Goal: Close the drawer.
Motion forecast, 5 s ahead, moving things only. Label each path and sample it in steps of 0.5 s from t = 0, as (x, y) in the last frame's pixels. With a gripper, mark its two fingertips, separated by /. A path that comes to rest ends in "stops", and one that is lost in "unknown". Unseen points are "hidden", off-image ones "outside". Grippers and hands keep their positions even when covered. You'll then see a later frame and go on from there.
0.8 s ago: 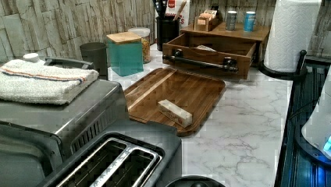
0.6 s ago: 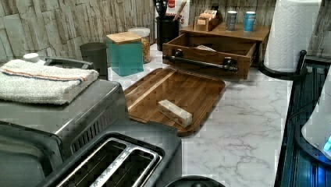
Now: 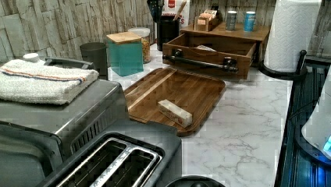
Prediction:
wooden drawer with black handle: (210, 53) (210, 53) (210, 53) (210, 53) (210, 53) (212, 52) (215, 48) (218, 46) (221, 43) stops
robot gripper: (155, 22)/(157, 22) (158, 38)/(161, 37) (172, 57)/(175, 57) (186, 77)/(189, 77) (187, 74)/(190, 73) (187, 65)/(189, 65) (191, 61)/(194, 61) (196, 58)/(198, 58) (200, 54)/(203, 54) stops

